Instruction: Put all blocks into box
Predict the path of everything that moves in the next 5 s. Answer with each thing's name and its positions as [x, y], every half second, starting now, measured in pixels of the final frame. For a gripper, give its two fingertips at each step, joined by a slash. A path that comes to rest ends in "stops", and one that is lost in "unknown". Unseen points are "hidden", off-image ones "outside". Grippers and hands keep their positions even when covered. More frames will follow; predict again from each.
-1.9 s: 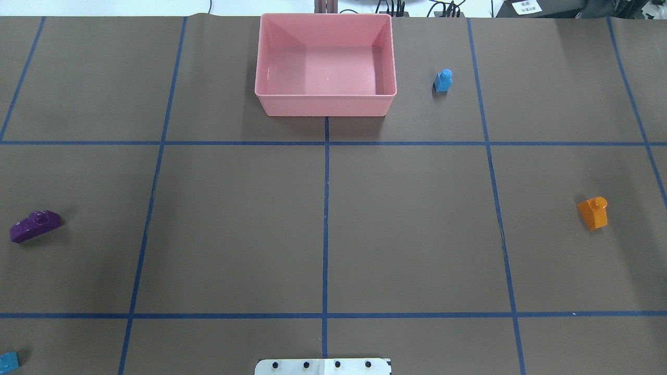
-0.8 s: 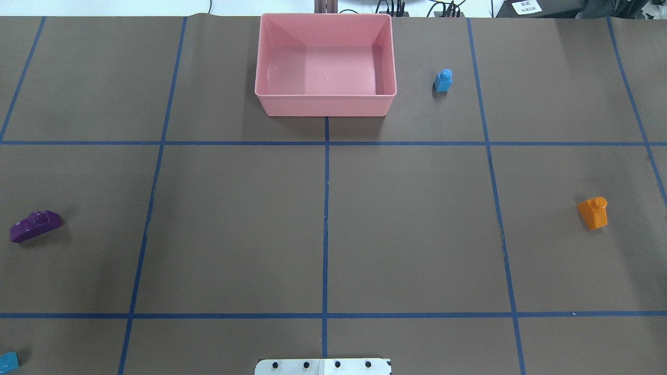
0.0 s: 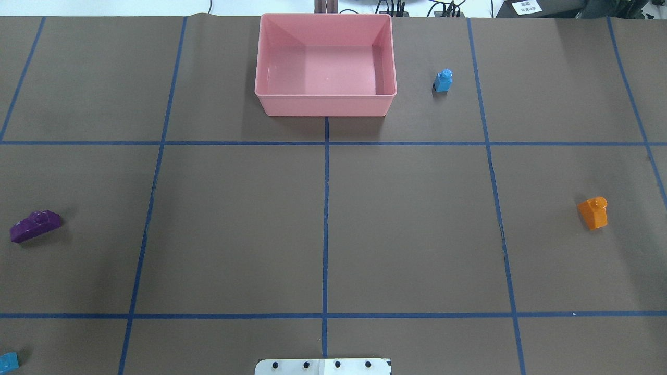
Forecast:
purple block: [36, 226] [36, 226] [36, 226] [36, 226] [36, 226] [37, 228] [53, 218] [115, 166] [161, 133] [229, 99] [284, 81]
robot's left gripper: outside outside outside [14, 185]/[36, 210] [29, 202]/[45, 231] [37, 214]/[51, 241] [60, 212]/[66, 223] [119, 157]/[130, 165] [192, 102]/[205, 107] [255, 74]/[269, 77] [281, 73]/[295, 76]
robot's right gripper: outside outside outside outside outside outside [651, 194]/outside [618, 197]/[647, 187] [592, 205]/[622, 194] [577, 209]/[608, 199] [574, 216]/[600, 207]

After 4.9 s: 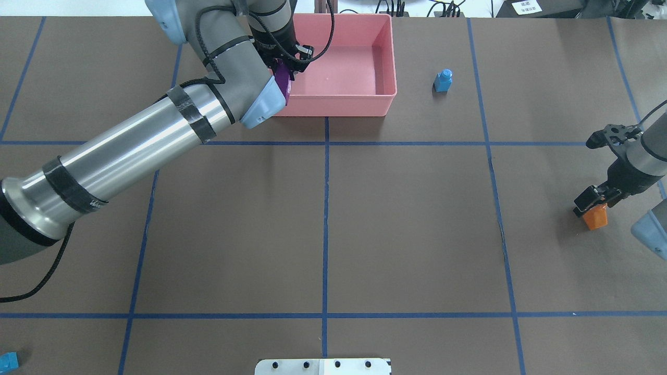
purple block: [281, 81] [290, 80] [298, 78] [294, 74] stops
orange block: [595, 214] [582, 204] [564, 190] [472, 108] [385, 38] [344, 65] [321, 80] [319, 80] stops
robot's left gripper: [277, 73]/[291, 75] [288, 69]/[301, 71] [276, 54]/[311, 60] [258, 46]/[296, 49] [176, 88]/[212, 92] [72, 161]/[107, 172] outside/[4, 256] outside outside outside outside
robot's right gripper: [574, 214]/[603, 205] [578, 217]/[589, 213] [552, 194]/[563, 191] [456, 105]/[470, 105] [373, 33]/[388, 37] [327, 42]/[340, 48] [305, 35]/[341, 50] [342, 24]/[379, 40] [387, 35]/[424, 49] [438, 45]/[474, 59] [536, 105]/[572, 113]

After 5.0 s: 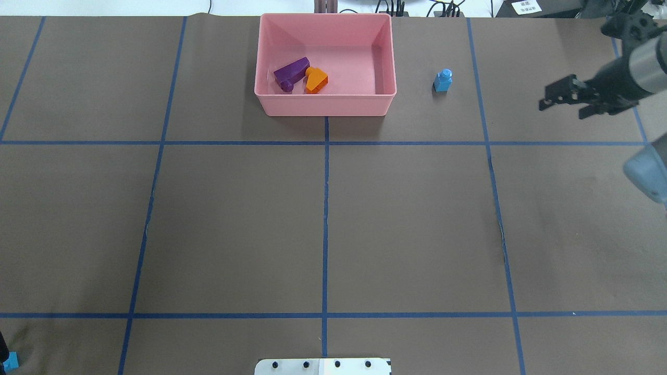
long blue block: [4, 364] [4, 364] [4, 364] [6, 361] [25, 337] [86, 261] [166, 162] [243, 92] [266, 67] [275, 55] [283, 42]
robot's left gripper: outside outside outside outside [27, 333]/[36, 344] [101, 237]/[112, 244] [169, 153]/[183, 156] [241, 80]/[256, 81] [268, 52]/[283, 50] [275, 40]/[289, 38] [278, 29]/[292, 27]
robot's right gripper: [535, 105]/[571, 113] [617, 157]/[656, 160] [662, 196]/outside outside outside outside outside outside outside outside outside

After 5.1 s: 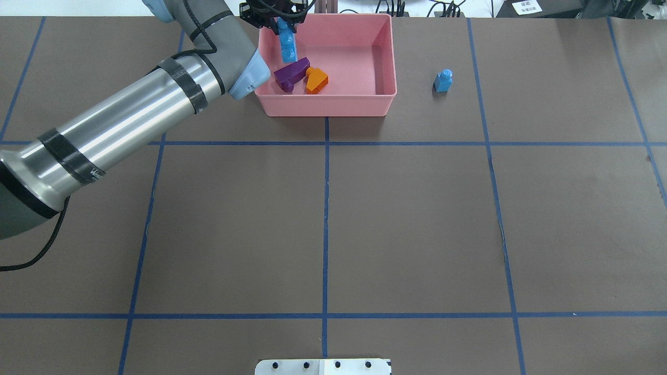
orange block: [316, 79] [316, 79] [316, 79] [316, 79] [316, 79] [306, 83] stops
long blue block: [286, 39] [310, 80] [321, 97] [321, 97] [321, 97] hidden hidden hidden hidden hidden hidden
green block: hidden [646, 155] [527, 66] [406, 39] [342, 46] [339, 74] [340, 81] stops
small blue block: [443, 80] [443, 80] [443, 80] [443, 80] hidden [443, 80] [443, 80] [443, 80] [445, 80] [447, 68] [449, 55]
robot's left gripper: [278, 30]/[292, 29] [271, 31]/[308, 27] [247, 31]/[284, 27] [150, 59]/[188, 59] [83, 91]/[121, 95] [61, 108]/[99, 113] [19, 118]/[62, 127] outside/[43, 138] outside/[38, 143] outside/[12, 163] outside
robot's right gripper: outside [644, 164]/[655, 167] [513, 36]/[527, 41] [389, 13]/[404, 19] [329, 33]/[347, 39] [367, 13]/[403, 23] [413, 48]/[447, 53] [423, 76]/[456, 78] [429, 86]/[451, 87] [438, 76]/[450, 76] [433, 47]/[446, 49]

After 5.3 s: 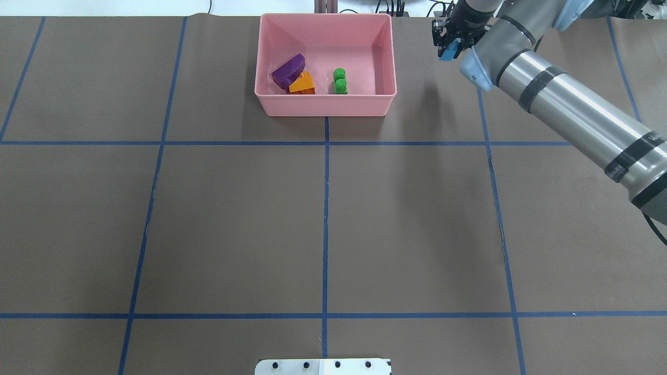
small blue block: [450, 48] [418, 60] [386, 73] [370, 79] stops
robot's right gripper: [409, 33]/[423, 36] [358, 53]/[372, 56] [350, 46]/[377, 55] [431, 43]/[470, 53] [572, 81]/[611, 87] outside outside outside outside outside outside

